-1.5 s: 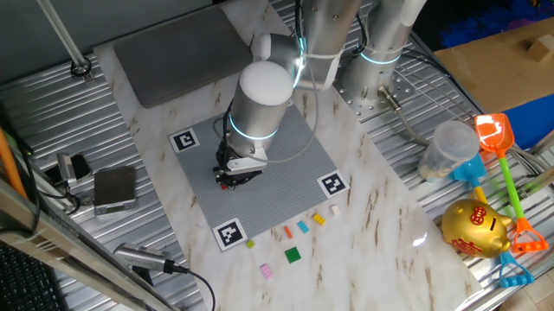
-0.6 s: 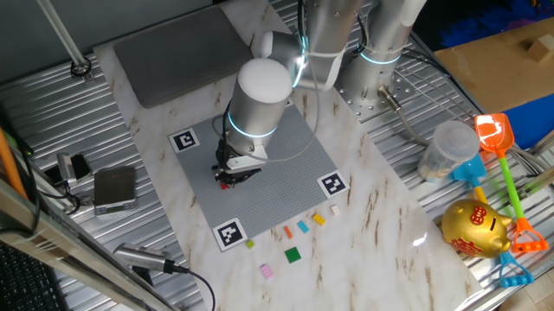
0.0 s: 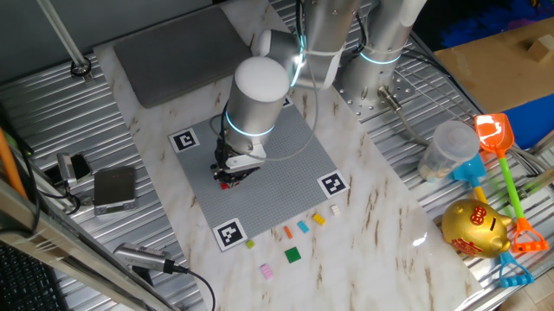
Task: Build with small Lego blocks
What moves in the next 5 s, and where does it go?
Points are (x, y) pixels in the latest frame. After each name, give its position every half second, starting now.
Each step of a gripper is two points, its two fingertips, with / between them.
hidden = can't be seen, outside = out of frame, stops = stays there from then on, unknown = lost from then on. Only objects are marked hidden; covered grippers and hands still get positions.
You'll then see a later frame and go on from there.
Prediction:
gripper: (231, 184)/(231, 184) (231, 184)/(231, 184) (230, 183)/(230, 183) (230, 183)/(230, 183) (231, 182)/(231, 182) (230, 182)/(230, 182) (232, 178)/(232, 178) (228, 185)/(228, 185) (230, 187)/(230, 187) (237, 193)/(235, 193) (246, 200)/(233, 196)

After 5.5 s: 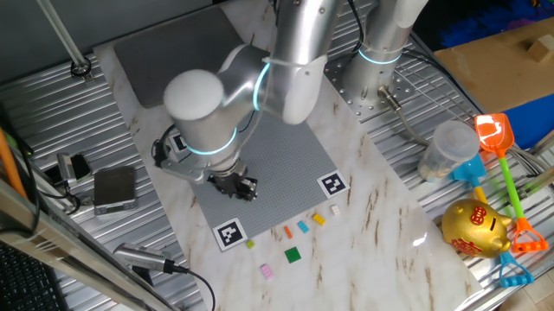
gripper: (247, 200)/(233, 195) (247, 200)/(233, 196) (262, 208)/(248, 205) (292, 231)/(278, 226) (296, 234)/(281, 230) (293, 231)/(278, 229) (292, 230)/(277, 229) (297, 227)/(282, 227) (304, 222)/(289, 224) (304, 227)/(289, 230) (300, 230)/(286, 234)

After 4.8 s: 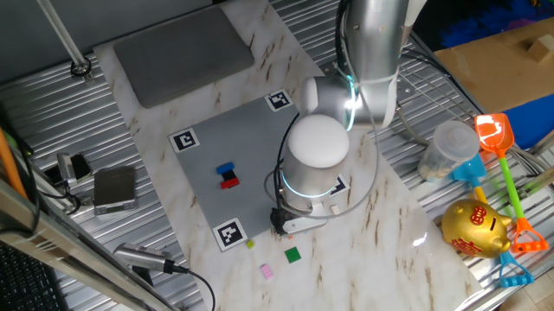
orange Lego brick: (288, 232) hidden hidden hidden hidden hidden hidden (276, 219) stops
gripper: (301, 229)/(287, 233) (300, 230)/(286, 235) (296, 232)/(288, 235) (295, 233)/(288, 235) (292, 234)/(290, 235) (290, 233)/(288, 233) (280, 226)/(278, 227) (276, 219)/(274, 220) stops

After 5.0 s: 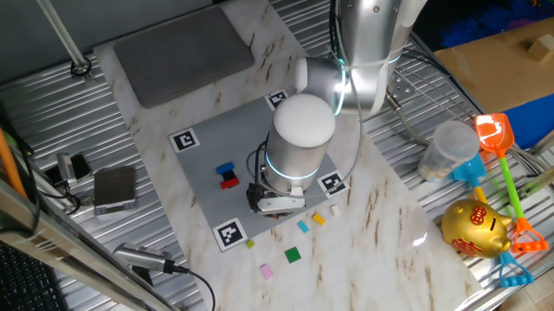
orange Lego brick: (277, 215) (262, 201) (247, 188) (243, 183) (241, 181) (232, 171) (225, 171) (219, 169) stops
gripper: (277, 216)/(275, 217) (258, 199)/(255, 199) (245, 186)/(242, 186) (245, 186)/(243, 187) (241, 182)/(239, 182) (233, 173)/(230, 173) (225, 173)/(223, 173) (221, 174)/(219, 173) stops

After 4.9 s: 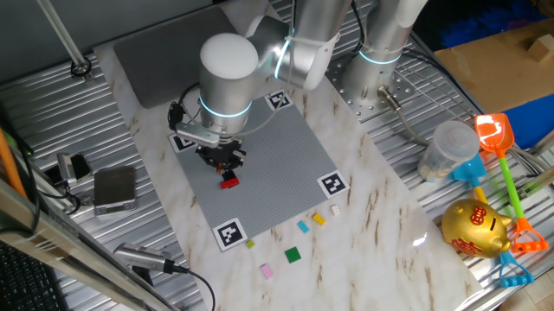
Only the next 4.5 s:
gripper: (220, 171)/(218, 170) (220, 171)/(218, 170) (216, 170)/(214, 168) (211, 170)/(210, 168) (209, 169)/(208, 167) (211, 168)/(210, 167) (213, 170)/(212, 169) (214, 170)/(212, 169) (217, 167)/(215, 168) (223, 166)/(221, 167)

